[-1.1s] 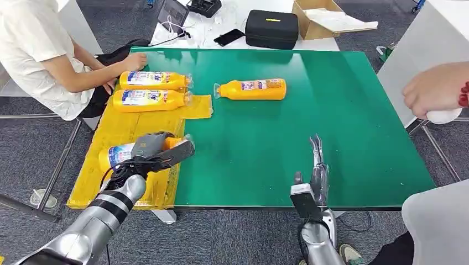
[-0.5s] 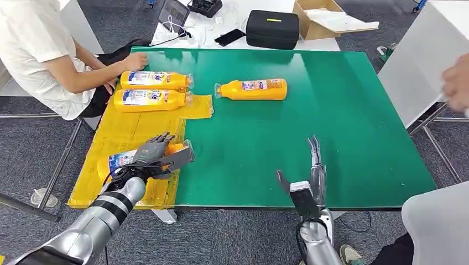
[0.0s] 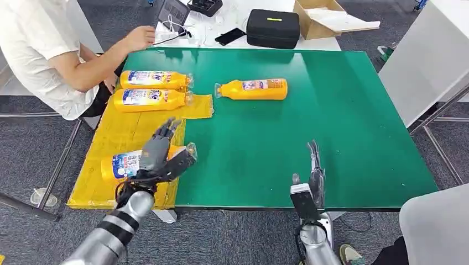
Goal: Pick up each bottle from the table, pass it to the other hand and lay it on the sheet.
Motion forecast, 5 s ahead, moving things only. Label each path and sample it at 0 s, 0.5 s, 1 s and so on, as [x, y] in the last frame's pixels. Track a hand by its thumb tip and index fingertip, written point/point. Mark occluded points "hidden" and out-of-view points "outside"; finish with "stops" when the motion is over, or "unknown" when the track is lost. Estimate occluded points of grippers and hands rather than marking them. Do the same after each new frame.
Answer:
orange bottle: [147, 162] [147, 162] [147, 162] [146, 160] [145, 147] [147, 117] stops
orange bottle: [252, 89] [254, 113] [256, 137] [257, 156] [256, 154] [255, 153] [256, 149] [258, 146] [246, 149] [232, 153] [218, 158]
left robot hand: [186, 152]/[181, 120] [203, 161]/[188, 126] [220, 170]/[196, 131] [234, 177]/[203, 135] [239, 178]/[210, 135] [241, 179]/[214, 137] [242, 180]/[216, 138] [243, 180]/[218, 138] [240, 180]/[214, 141] [236, 182]/[209, 145] [232, 183]/[204, 148]
right robot hand: [295, 174]/[309, 143] [286, 174]/[299, 143] [276, 173]/[290, 142] [267, 172]/[282, 141] [262, 169]/[277, 137] [259, 162]/[278, 133] [263, 159]/[280, 135] [266, 157]/[282, 137] [256, 166]/[268, 142] [243, 177]/[251, 147] [230, 189]/[234, 153]
human hand (seated person's right hand) on the left: [152, 29]/[155, 31] [177, 70]/[183, 72] [201, 110]/[210, 112] [212, 142]/[223, 145] [178, 136]/[187, 144] [177, 110]/[185, 120] [160, 53]/[165, 58] [158, 48]/[162, 51] stops

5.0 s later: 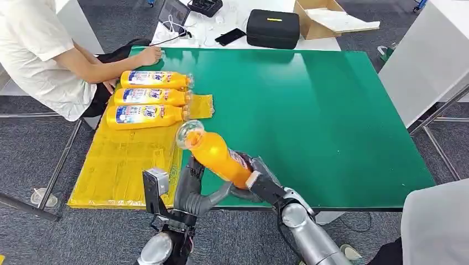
orange bottle: [218, 157] [217, 164] [215, 167] [218, 165] [221, 164] [220, 164] [212, 164] [181, 155] [152, 150] [148, 149] [153, 149]
left robot hand: [232, 183]/[204, 148] [231, 180]/[204, 138] [232, 174]/[201, 129] [235, 169]/[212, 135] [237, 169]/[225, 143] [236, 168]/[224, 143] [224, 163]/[211, 141] [190, 161]/[181, 133] [169, 159]/[166, 132] [172, 154]/[172, 132] [179, 154]/[181, 132]
right robot hand: [230, 188]/[234, 152] [226, 195]/[232, 159] [225, 196]/[229, 161] [227, 195]/[233, 161] [229, 195]/[237, 162] [227, 195]/[236, 156] [238, 182]/[255, 134] [285, 163]/[314, 119] [319, 164]/[351, 122] [325, 166]/[356, 126] [319, 166]/[347, 126]
human hand (bystander) on the right: outside outside outside outside outside outside outside outside [464, 88]/[459, 89] [461, 94]/[455, 96] [453, 104]/[447, 107]

